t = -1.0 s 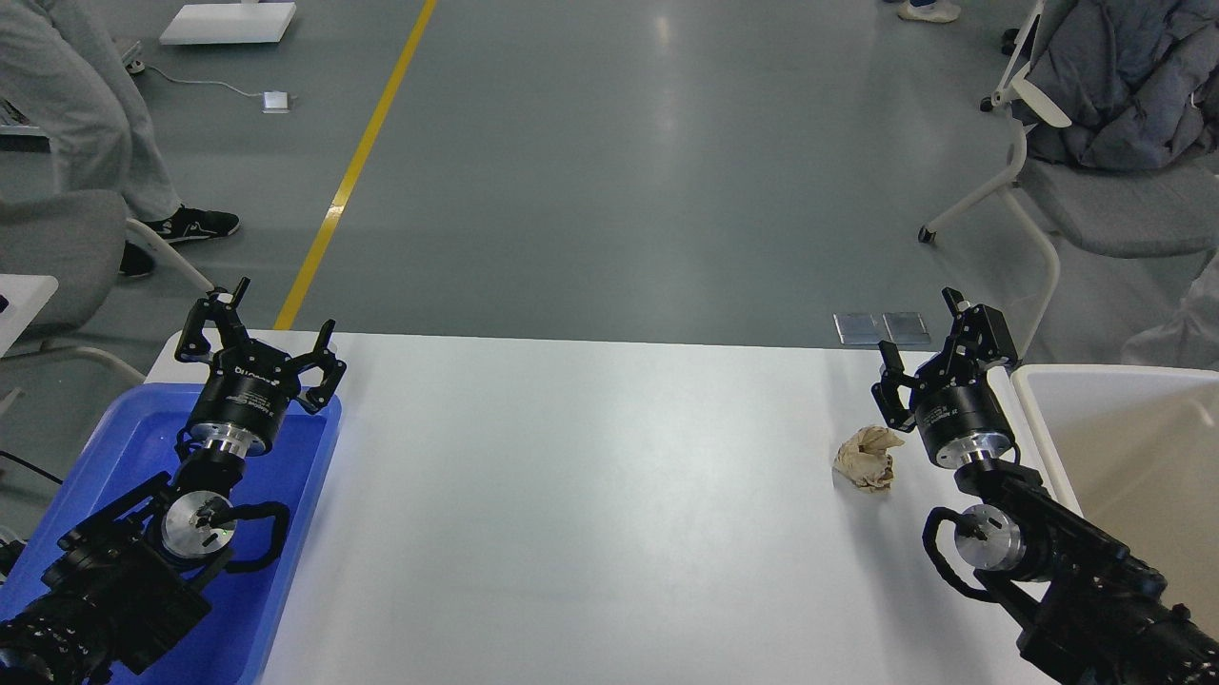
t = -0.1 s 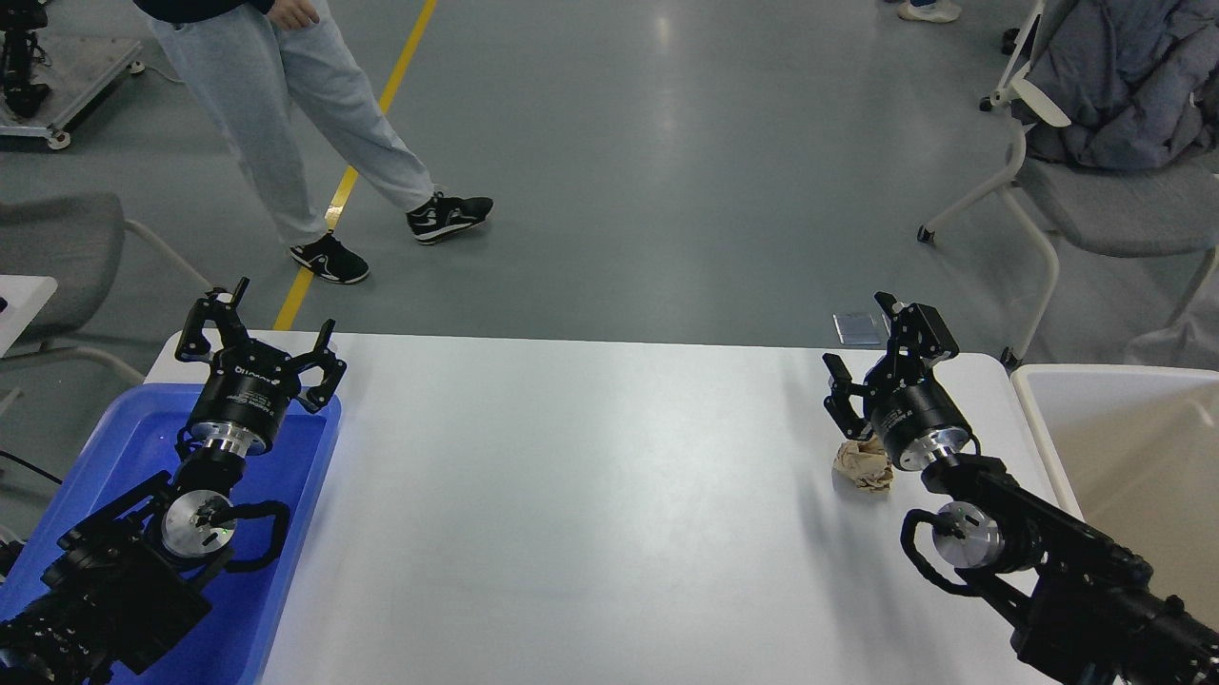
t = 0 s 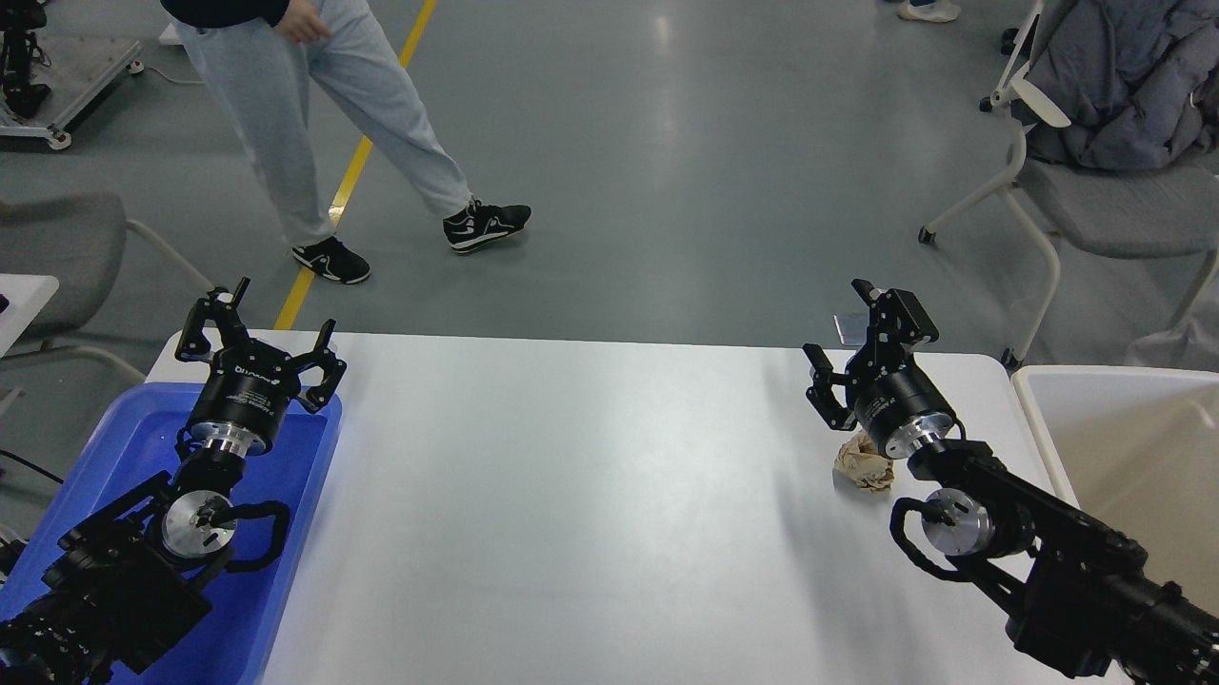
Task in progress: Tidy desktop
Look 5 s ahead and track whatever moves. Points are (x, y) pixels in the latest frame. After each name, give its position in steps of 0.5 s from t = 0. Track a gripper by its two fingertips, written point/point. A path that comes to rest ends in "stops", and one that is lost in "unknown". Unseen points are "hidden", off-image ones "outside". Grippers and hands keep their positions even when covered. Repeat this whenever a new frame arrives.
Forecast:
crumpled brown paper ball: (869, 459) (869, 459) (869, 459) (869, 459) (869, 459) (869, 459) (869, 458) (870, 456) (871, 443) (872, 414) (874, 385)
robot's right gripper: (870, 279)/(824, 335) (771, 310)/(787, 364) (785, 340)/(836, 368) (789, 376)/(851, 376) (798, 395)/(861, 390) (817, 411)/(880, 408) (817, 430)/(879, 428) (832, 439)/(895, 437) (852, 438)/(860, 438) (856, 440)/(856, 440) (845, 396)/(845, 396)

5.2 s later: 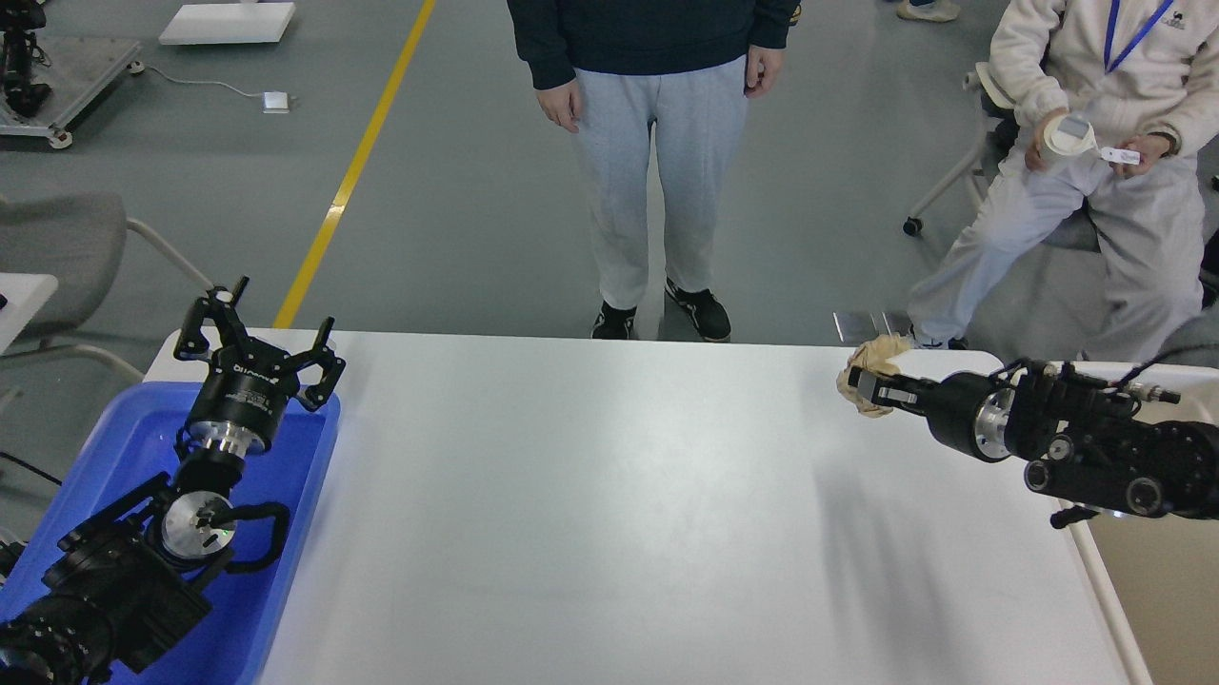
crumpled brown paper ball: (874, 375) (906, 317) (1028, 314) (1153, 373) (1212, 477) (1212, 514) (1206, 517) (1175, 524) (1133, 542) hidden hidden
robot's right gripper: (856, 364)/(856, 364) (890, 289)/(890, 289) (964, 271)/(964, 271) (1176, 336)/(1176, 336) outside outside outside outside outside outside (1166, 368)/(1108, 426)

